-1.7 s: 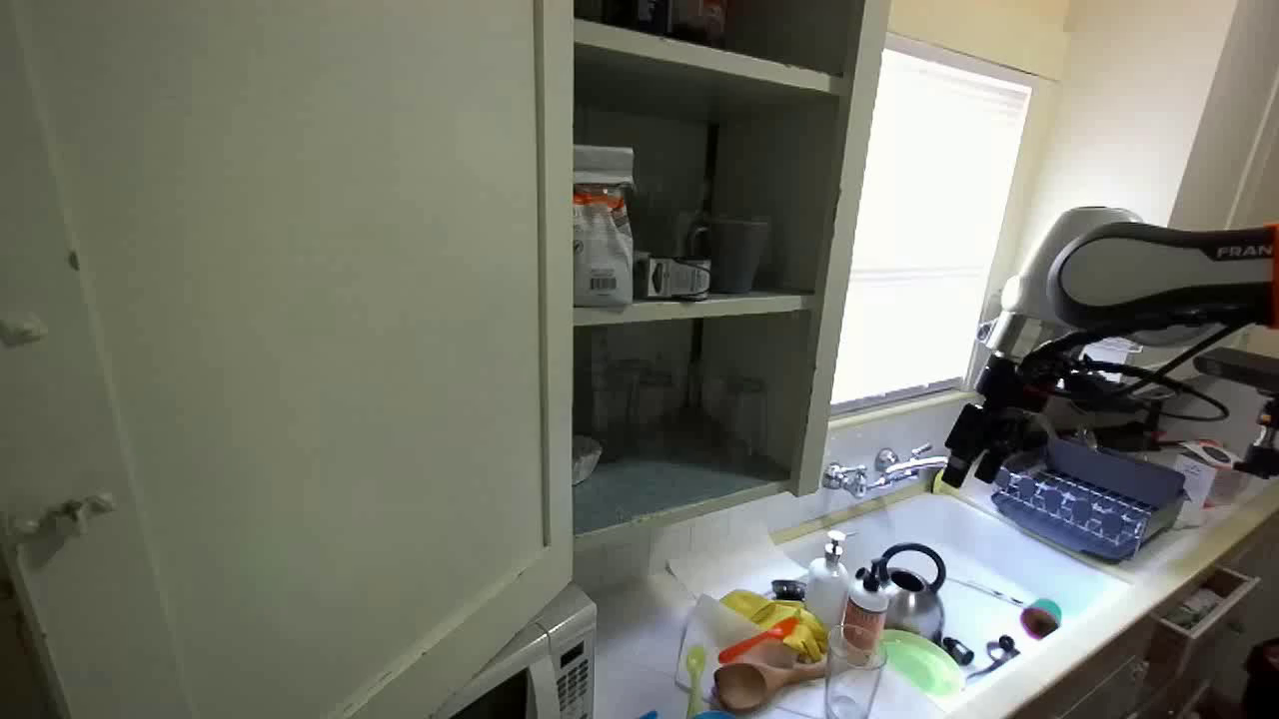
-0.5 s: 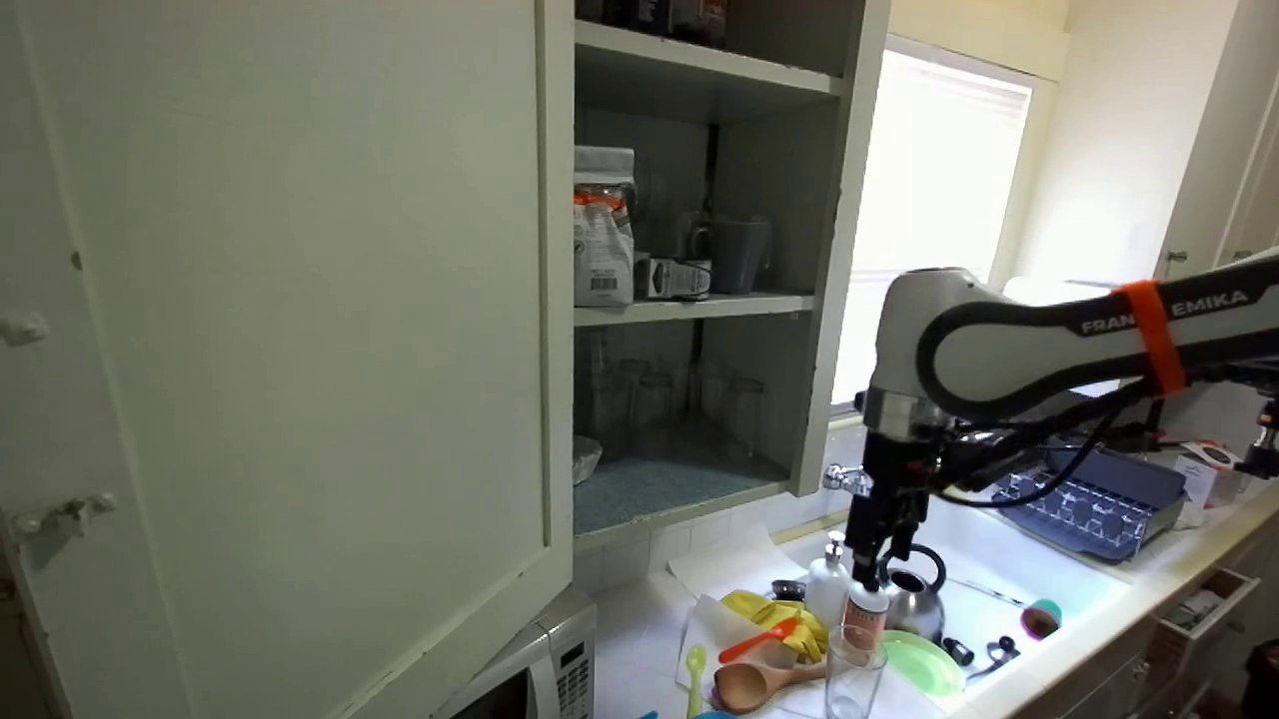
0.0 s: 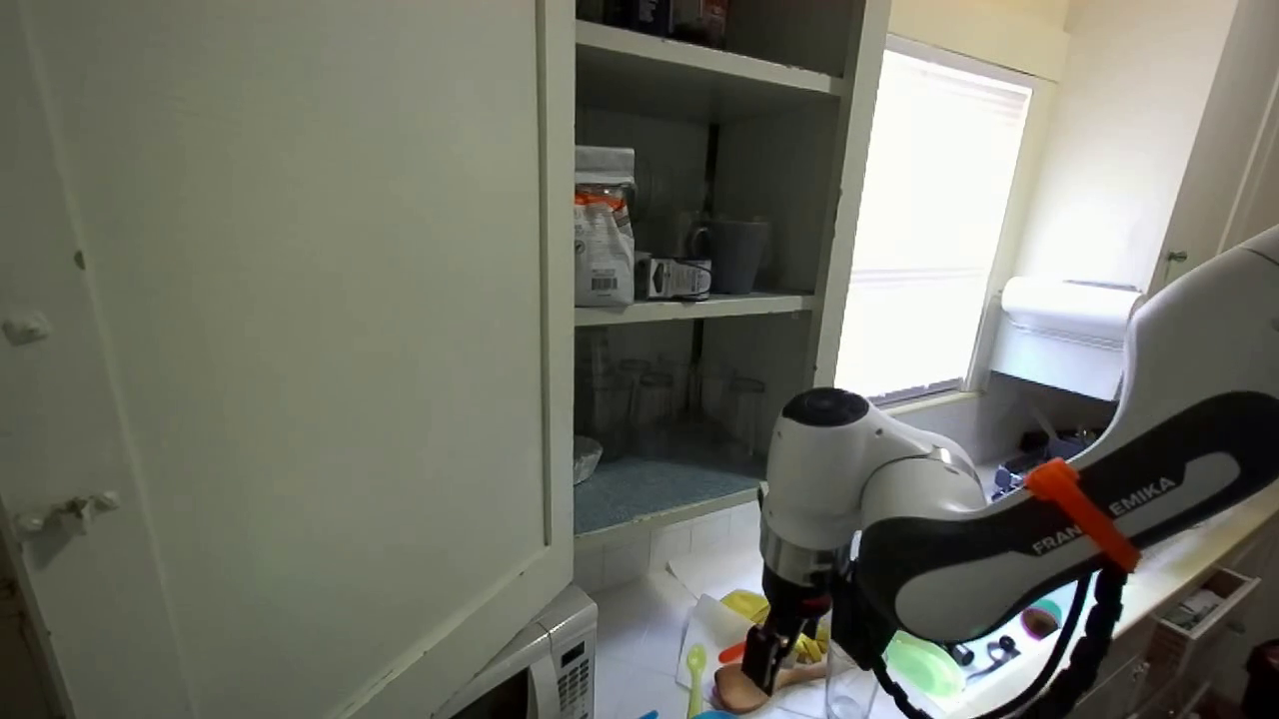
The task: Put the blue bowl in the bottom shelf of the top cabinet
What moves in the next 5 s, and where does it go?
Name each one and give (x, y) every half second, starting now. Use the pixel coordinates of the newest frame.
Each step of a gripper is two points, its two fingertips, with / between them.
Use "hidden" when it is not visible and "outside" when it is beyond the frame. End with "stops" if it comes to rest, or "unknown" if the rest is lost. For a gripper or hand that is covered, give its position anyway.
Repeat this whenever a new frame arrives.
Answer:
gripper: (805, 634)/(766, 685) (800, 638)/(762, 690) (771, 653)/(736, 712) (747, 714)/outside outside outside outside outside outside outside outside

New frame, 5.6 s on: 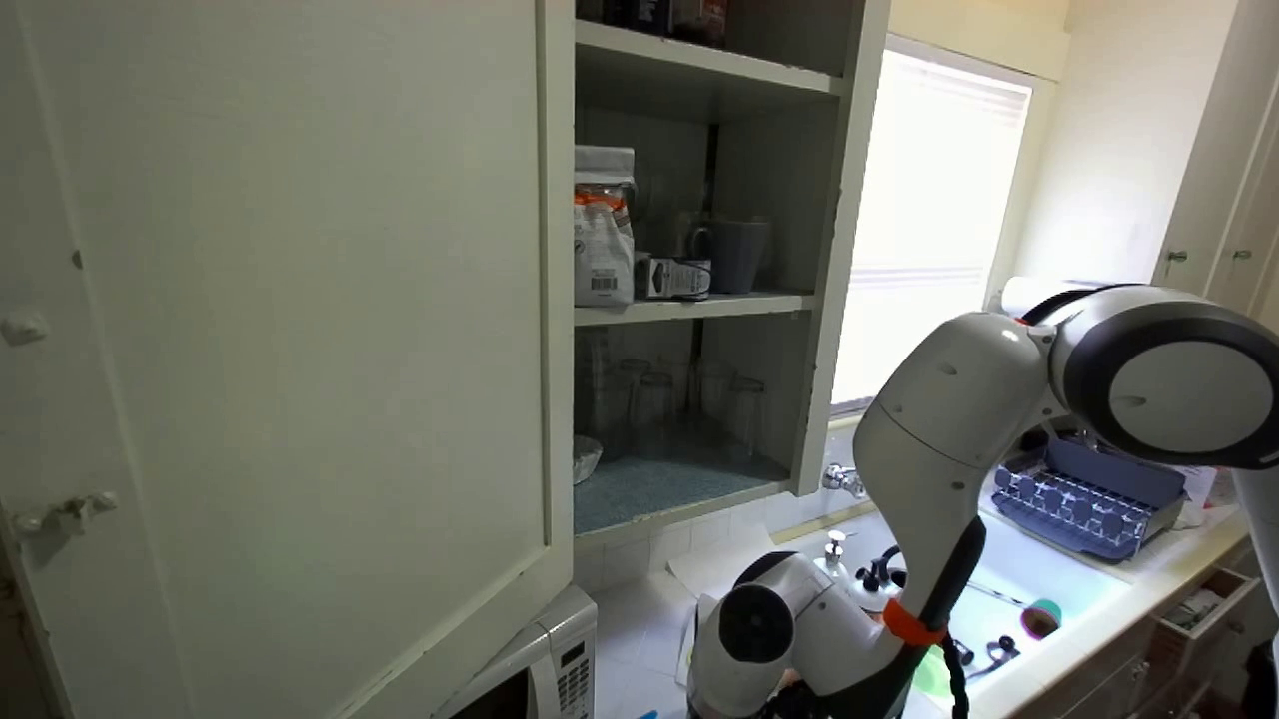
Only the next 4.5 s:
blue bowl: hidden hidden hidden (740, 650) (734, 555) (728, 460) (705, 475) (686, 469) (667, 469) (661, 471)
gripper: outside (703, 711)/(701, 713) (701, 708)/(699, 710) (724, 635)/(723, 637) (741, 469)/(740, 471) (713, 452)/(711, 453) (689, 478)/(688, 480) (681, 471)/(680, 473) (655, 469)/(652, 474) (655, 445)/(640, 477)

